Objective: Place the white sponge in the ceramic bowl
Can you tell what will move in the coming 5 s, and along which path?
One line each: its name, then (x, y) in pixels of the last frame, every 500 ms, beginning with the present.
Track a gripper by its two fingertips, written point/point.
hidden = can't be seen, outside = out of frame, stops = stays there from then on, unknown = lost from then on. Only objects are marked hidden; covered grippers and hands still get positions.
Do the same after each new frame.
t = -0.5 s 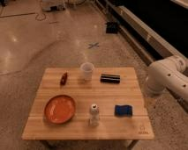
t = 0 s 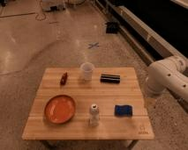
robot's right gripper: (144, 107)/(140, 89) (144, 107)/(140, 89) (143, 105)/(140, 92) (143, 104)/(140, 92) (142, 103)/(139, 92) (142, 104)/(139, 92) (141, 104)/(138, 92) (142, 104)/(138, 93) (141, 104)/(138, 92) stops

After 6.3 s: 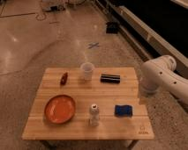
blue sponge: (124, 111) (124, 111) (124, 111) (124, 111) (124, 111) (124, 111) (124, 111) (125, 112) (123, 112) (121, 111) (118, 110)
clear plastic bottle: (94, 115) (94, 115) (94, 115) (94, 115) (94, 115) (94, 115) (94, 115) (94, 115) (93, 116) (92, 118) (91, 119)
robot's right gripper: (139, 104)/(136, 93) (138, 104)/(135, 93) (138, 105)/(133, 93) (135, 111)/(128, 92) (129, 112)/(123, 94) (127, 117)/(121, 99) (127, 120)/(121, 104) (126, 113)/(124, 108) (125, 115)/(122, 109) (125, 114)/(122, 107) (123, 110)/(121, 103)

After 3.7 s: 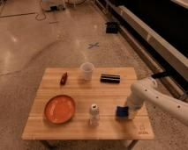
blue sponge: (125, 112) (122, 111) (120, 110) (117, 110) (114, 109) (111, 108) (109, 107) (106, 106) (103, 106) (101, 105) (98, 104)
clear plastic bottle: (94, 115) (93, 117) (92, 118) (90, 120) (89, 122) (87, 123) (86, 125) (85, 126) (83, 128) (82, 130) (80, 131)
robot's right gripper: (126, 115)/(124, 108) (126, 114)/(123, 108) (124, 112)/(121, 105) (122, 112)/(119, 105) (121, 112)/(118, 105) (120, 112)/(117, 106) (119, 107)/(116, 101) (115, 106)/(113, 99) (111, 106)/(108, 99) (105, 105)/(102, 98) (99, 105)/(96, 99)

